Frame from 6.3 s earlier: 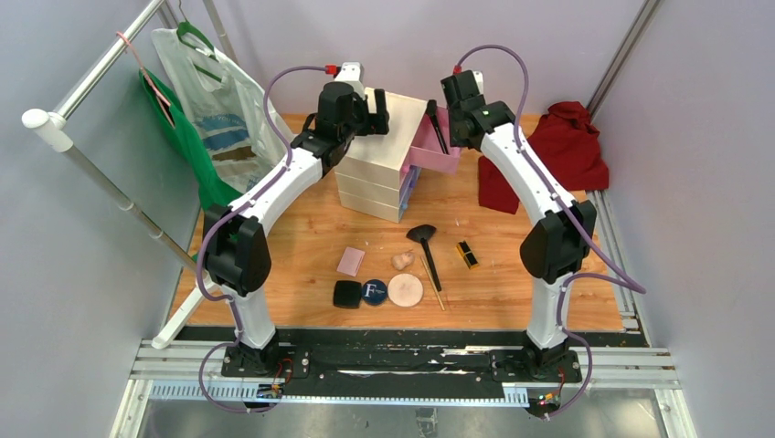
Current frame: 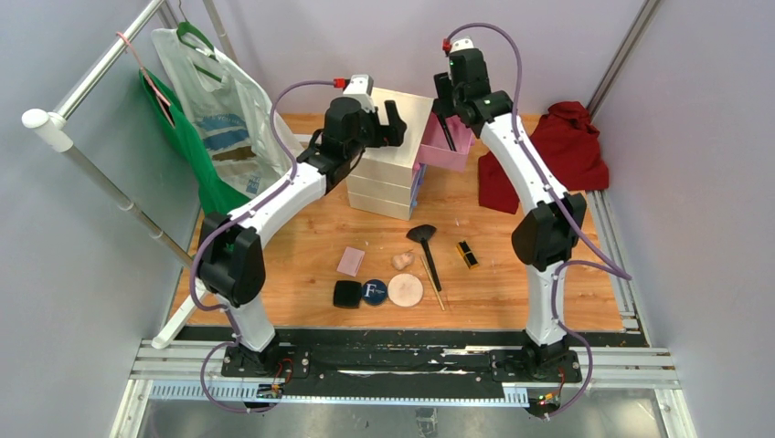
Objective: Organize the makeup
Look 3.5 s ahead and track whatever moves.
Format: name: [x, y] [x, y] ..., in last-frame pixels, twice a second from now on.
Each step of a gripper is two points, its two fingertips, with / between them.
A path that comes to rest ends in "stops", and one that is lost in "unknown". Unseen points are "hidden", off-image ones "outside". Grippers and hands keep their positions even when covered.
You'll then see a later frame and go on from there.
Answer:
robot's left gripper: [372, 127]/[404, 127] [369, 130]/[402, 131] [369, 130]/[402, 131] [364, 132]/[397, 134] [344, 138]/[380, 142] [342, 184]/[375, 188] stops
robot's right gripper: [451, 104]/[476, 98] [443, 112]/[467, 104] [442, 117]/[465, 108] [474, 108]/[503, 100] [449, 183]/[471, 174] [434, 232]/[450, 225] [419, 246]/[432, 239] [418, 252]/[429, 247]

